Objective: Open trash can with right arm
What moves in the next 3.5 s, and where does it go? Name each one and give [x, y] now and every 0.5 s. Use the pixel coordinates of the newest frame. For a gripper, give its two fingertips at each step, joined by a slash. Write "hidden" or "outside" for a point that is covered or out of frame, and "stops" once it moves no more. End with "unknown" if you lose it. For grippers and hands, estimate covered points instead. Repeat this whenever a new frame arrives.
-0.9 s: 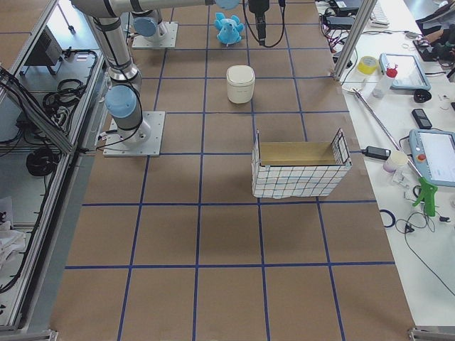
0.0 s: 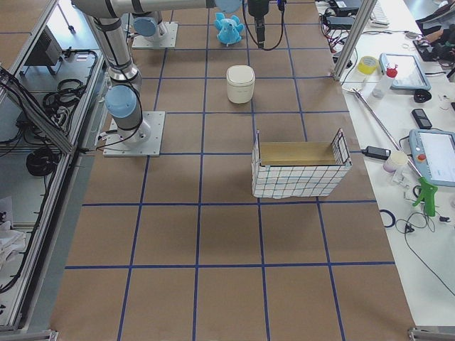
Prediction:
cream trash can lid: [240, 73] [240, 73] [240, 73] [240, 74] [240, 71] [238, 63] stops
black gripper: [260, 48]/[262, 48] [252, 60]/[254, 60] [245, 72]/[246, 72] [245, 77]/[247, 77] [248, 77]/[250, 77] [256, 64]/[258, 64] [259, 56]/[260, 56] [260, 50]/[262, 50]

